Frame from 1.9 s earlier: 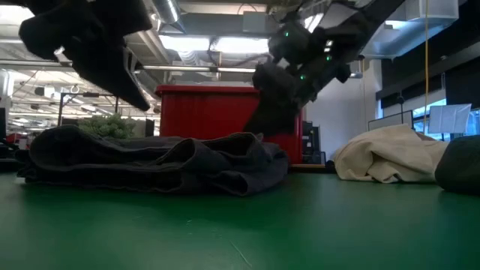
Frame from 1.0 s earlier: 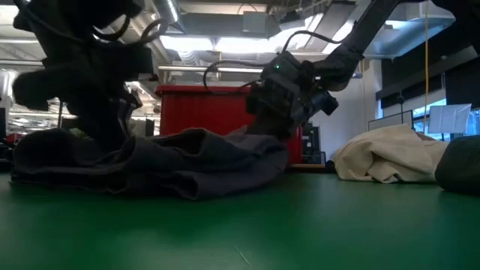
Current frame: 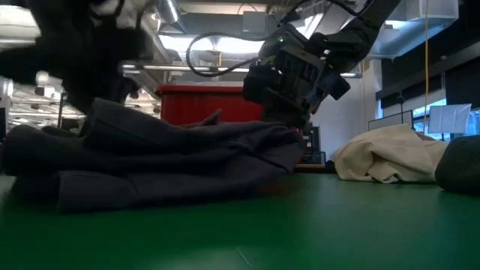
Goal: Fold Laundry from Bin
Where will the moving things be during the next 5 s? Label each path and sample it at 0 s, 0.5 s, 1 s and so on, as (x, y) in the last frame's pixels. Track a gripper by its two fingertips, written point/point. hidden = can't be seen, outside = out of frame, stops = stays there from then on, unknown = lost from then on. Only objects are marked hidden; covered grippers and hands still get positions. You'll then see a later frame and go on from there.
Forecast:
dark gray pants: (146, 159) (158, 162) (189, 160) (250, 151) (311, 143) (274, 149) (251, 151) (250, 152) (252, 151) (253, 146) (255, 141)
left gripper: (101, 129)/(114, 125) (135, 119)/(147, 114) (167, 104)/(177, 98) (194, 82)/(202, 76) (221, 60)/(227, 55) (229, 90)/(237, 86) (233, 118)/(240, 113) (220, 125)/(232, 120) (215, 133)/(234, 123) (205, 116)/(220, 108) (195, 98)/(205, 94)
right gripper: (269, 133)/(279, 135) (281, 132)/(291, 134) (301, 119)/(311, 120) (333, 87)/(342, 89) (364, 56)/(373, 58) (318, 96)/(327, 97) (298, 111)/(306, 112) (298, 113)/(305, 114) (298, 114)/(306, 115) (301, 107)/(309, 109) (303, 100)/(311, 103)

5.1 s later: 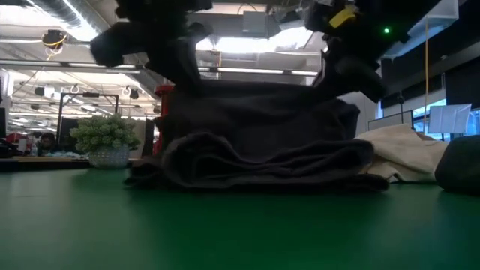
dark gray pants: (255, 140) (250, 138) (246, 137) (241, 141) (236, 144) (233, 147) (224, 145) (216, 144) (212, 143) (213, 147) (215, 150)
left gripper: (193, 94)/(203, 91) (196, 92)/(205, 88) (198, 90)/(207, 86) (197, 88)/(206, 85) (197, 87)/(205, 83) (209, 89)/(217, 84) (189, 93)/(198, 89) (169, 98)/(179, 94) (152, 105)/(164, 100) (137, 109)/(153, 103) (122, 112)/(143, 106)
right gripper: (304, 99)/(312, 102) (295, 93)/(304, 96) (287, 87)/(295, 91) (269, 67)/(276, 70) (251, 46)/(256, 50) (289, 139)/(304, 143) (282, 106)/(293, 110) (274, 74)/(282, 77) (257, 54)/(263, 60) (253, 87)/(263, 93) (250, 119)/(264, 126)

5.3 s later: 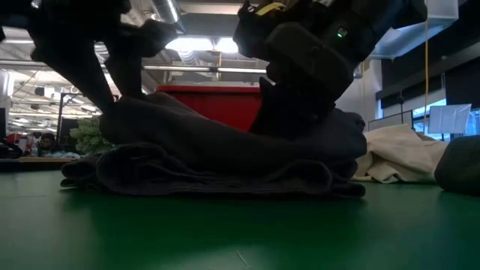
left gripper: (113, 115)/(137, 107) (153, 85)/(170, 82) (153, 109)/(176, 104) (146, 115)/(169, 109) (151, 104)/(170, 99) (151, 106)/(165, 101) (130, 116)/(148, 106) (128, 76)/(153, 64) (132, 52)/(165, 37) (159, 86)/(200, 70) (176, 132)/(219, 111)
right gripper: (247, 139)/(264, 146) (241, 143)/(258, 149) (239, 145)/(256, 151) (239, 98)/(249, 105) (251, 68)/(256, 75) (282, 95)/(289, 101) (302, 111)/(311, 117) (304, 81)/(311, 88) (306, 64)/(313, 71) (312, 94)/(324, 99) (312, 122)/(327, 125)

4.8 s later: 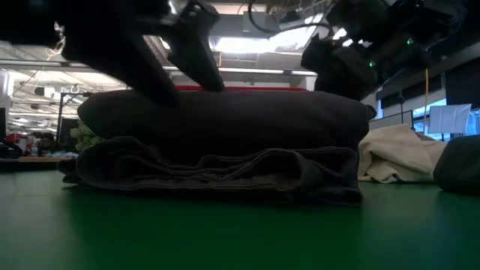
dark gray pants: (221, 146) (217, 154) (236, 151) (223, 144) (214, 141) (214, 141) (220, 142) (237, 144) (215, 137) (202, 134) (201, 134)
left gripper: (175, 106)/(221, 91) (176, 173)/(215, 143) (120, 184)/(171, 146) (113, 154)/(161, 118) (107, 123)/(150, 91) (104, 109)/(153, 74) (118, 135)/(174, 82) (126, 187)/(181, 110) (147, 170)/(193, 110) (154, 162)/(194, 108) (154, 160)/(193, 106)
right gripper: (315, 113)/(330, 116) (307, 135)/(323, 139) (304, 139)/(317, 144) (300, 142)/(309, 152) (297, 150)/(304, 165) (297, 150)/(304, 166) (298, 148)/(306, 162) (304, 143)/(313, 156) (280, 160)/(288, 175) (262, 155)/(271, 169) (255, 137)/(265, 150)

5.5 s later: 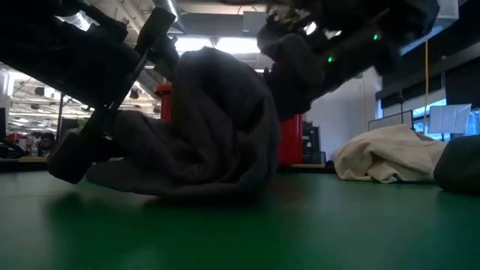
dark gray pants: (200, 135) (198, 137) (203, 135) (206, 131) (274, 30) (316, 12) (310, 6) (300, 4) (298, 5) (297, 6) (299, 11)
folded dark green garment: (471, 165) (471, 165) (471, 165) (471, 165) (471, 165) (471, 165) (471, 165) (464, 166) (445, 168) (427, 171) (411, 173)
left gripper: (154, 157)/(192, 105) (157, 157)/(193, 108) (167, 154)/(198, 112) (172, 145)/(201, 107) (240, 26)/(263, 4) outside outside outside outside outside outside
right gripper: (247, 120)/(259, 131) (244, 123)/(256, 134) (250, 121)/(261, 132) (260, 58)/(260, 74) outside outside outside outside outside outside (419, 149)/(437, 154)

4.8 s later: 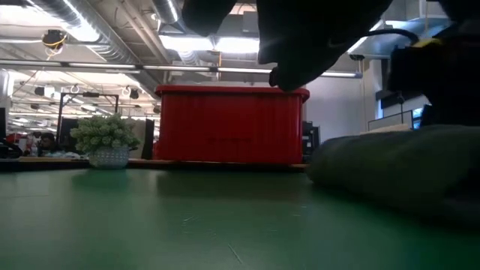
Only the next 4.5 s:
dark gray pants: (296, 6) (314, 26) (323, 37) (313, 37) (300, 34) (317, 44) (341, 60) (358, 66) (367, 90) (381, 106)
folded dark green garment: (416, 173) (411, 173) (411, 173) (397, 174) (379, 176) (378, 173) (377, 171) (378, 178) (372, 182) (366, 187)
left gripper: outside (285, 19)/(304, 0) (294, 25)/(313, 2) (283, 24)/(303, 1) (266, 21)/(289, 0) (277, 36)/(299, 6) (289, 60)/(311, 19) (298, 57)/(324, 17) (274, 52)/(313, 19) outside
right gripper: (424, 150)/(443, 156) outside outside outside (420, 146)/(439, 154) (418, 145)/(437, 152) (416, 144)/(435, 151) outside outside outside

